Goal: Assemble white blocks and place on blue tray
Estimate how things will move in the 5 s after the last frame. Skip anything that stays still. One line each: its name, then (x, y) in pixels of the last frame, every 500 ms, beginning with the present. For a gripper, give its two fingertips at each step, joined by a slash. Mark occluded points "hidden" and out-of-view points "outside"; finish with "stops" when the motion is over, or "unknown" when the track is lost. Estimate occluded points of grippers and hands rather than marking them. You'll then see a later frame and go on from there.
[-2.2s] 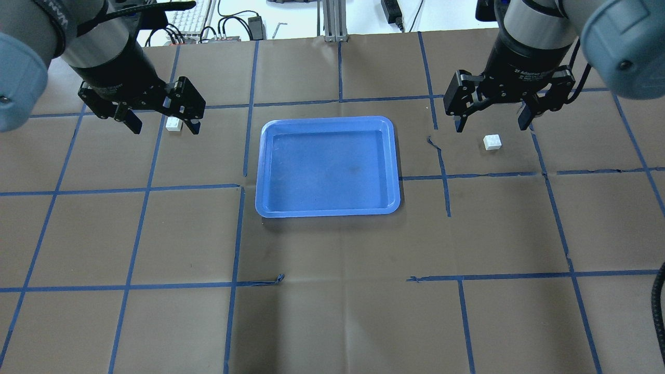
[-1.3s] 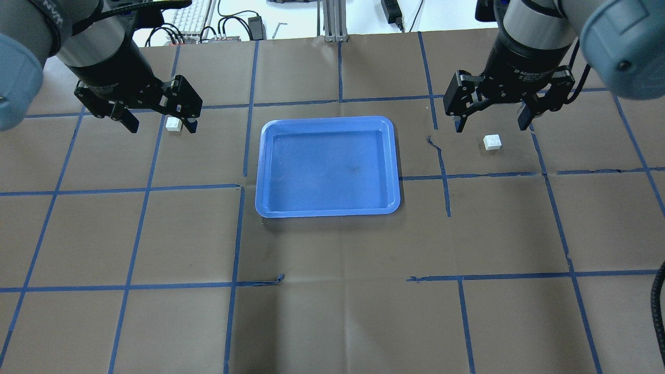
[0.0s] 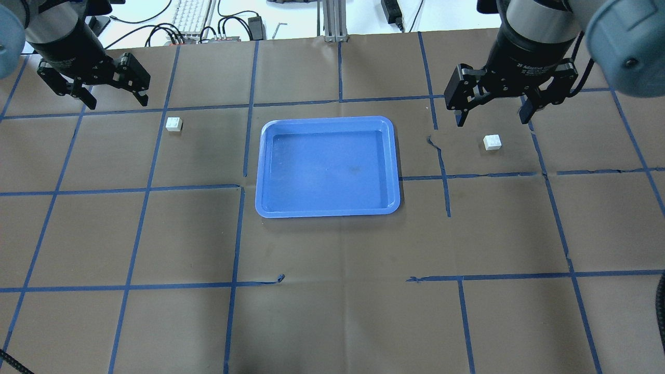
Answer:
white block: (173, 125) (173, 125) (173, 125) (173, 125) (173, 125) (173, 125) (172, 120) (180, 115) (229, 121) (287, 142) (313, 162)
robot's left gripper: (98, 106)/(145, 103) (106, 97)/(146, 98) (128, 104)/(162, 108) (146, 124)/(177, 129) (156, 121)/(185, 125) (163, 125)/(187, 129) (168, 125)/(180, 127) (174, 118)/(186, 121) (221, 118)/(230, 126) (284, 140)/(288, 151) (309, 159)/(311, 171)
robot's right gripper: (461, 122)/(519, 119) (461, 122)/(519, 119) (461, 123)/(519, 119) (461, 124)/(519, 118) (463, 128)/(516, 114) (485, 124)/(525, 98) (525, 111)/(535, 72) (539, 96)/(527, 58) (538, 108)/(527, 74) (521, 141)/(510, 110) (508, 148)/(499, 118)

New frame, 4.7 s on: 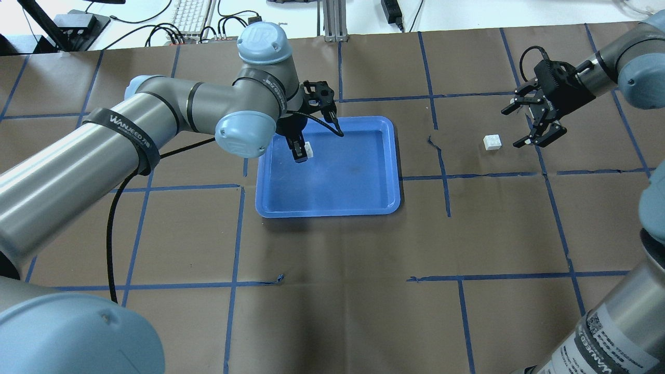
white block: (306, 151) (317, 168) (323, 170) stops
white block: (492, 142) (492, 142) (492, 142) (492, 142) (492, 142) (490, 128) (464, 127) (416, 135) (363, 149) (342, 160) (340, 163)
robot's left gripper: (298, 147)/(302, 159) (313, 165)/(315, 177) (320, 167)/(322, 179) (321, 165)/(324, 179) (314, 146)/(320, 176) (287, 126)/(296, 159) (229, 118)/(243, 153) (181, 119)/(214, 147) (159, 129)/(210, 135) (152, 132)/(207, 124) (152, 132)/(206, 122)
robot's right gripper: (516, 144)/(505, 113) (507, 150)/(497, 120) (504, 153)/(494, 125) (499, 151)/(493, 132) (496, 149)/(492, 136) (496, 136)/(492, 124) (473, 132)/(469, 119) (418, 143)/(415, 130) (360, 154)/(360, 141) (341, 168)/(342, 156) (345, 169)/(346, 156)

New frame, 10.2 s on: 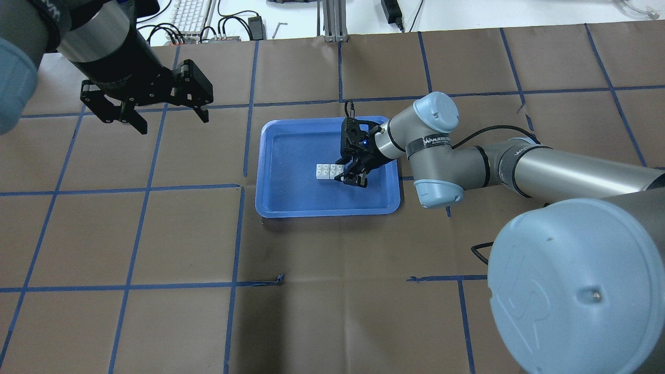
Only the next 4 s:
robot's right gripper: (338, 178)/(339, 165) (337, 180)/(338, 161) (341, 171)/(346, 142) (369, 154)/(385, 124) (414, 144)/(449, 124) (461, 131)/(511, 122) (470, 120)/(527, 113) (458, 123)/(513, 116) (459, 123)/(515, 115)

